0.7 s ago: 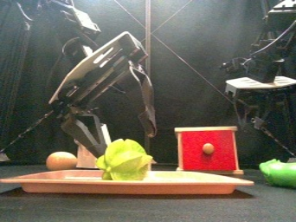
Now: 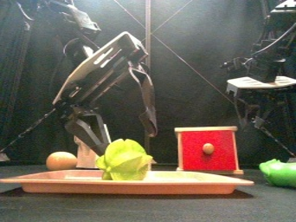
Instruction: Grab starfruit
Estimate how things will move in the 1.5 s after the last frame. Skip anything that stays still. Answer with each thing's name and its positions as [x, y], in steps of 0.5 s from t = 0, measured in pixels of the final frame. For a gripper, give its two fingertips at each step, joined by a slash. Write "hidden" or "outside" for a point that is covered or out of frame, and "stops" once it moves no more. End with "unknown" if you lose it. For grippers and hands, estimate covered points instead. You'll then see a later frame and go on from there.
left gripper: [106, 157]/[153, 136] [104, 160]/[151, 143] [105, 158]/[145, 149] [106, 157]/[138, 154]

